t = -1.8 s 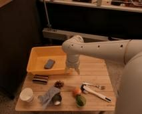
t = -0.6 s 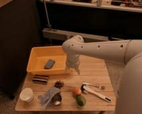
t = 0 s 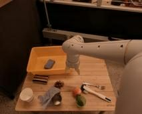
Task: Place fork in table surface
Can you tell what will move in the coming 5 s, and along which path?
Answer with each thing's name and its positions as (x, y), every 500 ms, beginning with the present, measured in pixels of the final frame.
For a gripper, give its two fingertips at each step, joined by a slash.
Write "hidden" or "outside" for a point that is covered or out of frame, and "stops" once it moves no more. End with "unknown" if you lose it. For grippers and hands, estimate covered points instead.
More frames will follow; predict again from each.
robot's right gripper: (66, 71)/(79, 72) (66, 71)/(79, 72) (66, 71)/(79, 72) (66, 71)/(79, 72) (69, 69)/(83, 71) (83, 67)/(97, 71) (92, 69)/(106, 75) (94, 70)/(107, 76) (95, 71)/(108, 76) (102, 74)/(114, 80) (104, 77)/(115, 84)

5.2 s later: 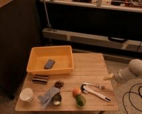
robot's right gripper: (104, 78)/(114, 86) (101, 79)/(110, 87) (97, 80)/(106, 88) (95, 80)/(105, 87) (101, 79)/(111, 87) (103, 79)/(111, 88) (102, 80)/(110, 88) (101, 79)/(108, 87) (99, 78)/(106, 87) (99, 83)/(104, 88) (102, 86)/(103, 87)

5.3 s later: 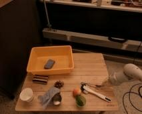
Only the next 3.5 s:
metal fork: (93, 85) (95, 76) (93, 69) (93, 65) (94, 62) (95, 62) (95, 63) (95, 64)
robot's right gripper: (103, 83)/(104, 84) (104, 74)/(105, 75) (104, 68)/(105, 69) (103, 62)/(104, 63) (105, 62)/(105, 63) (103, 60)/(104, 61) (102, 62)/(103, 63) (101, 63)/(103, 65)

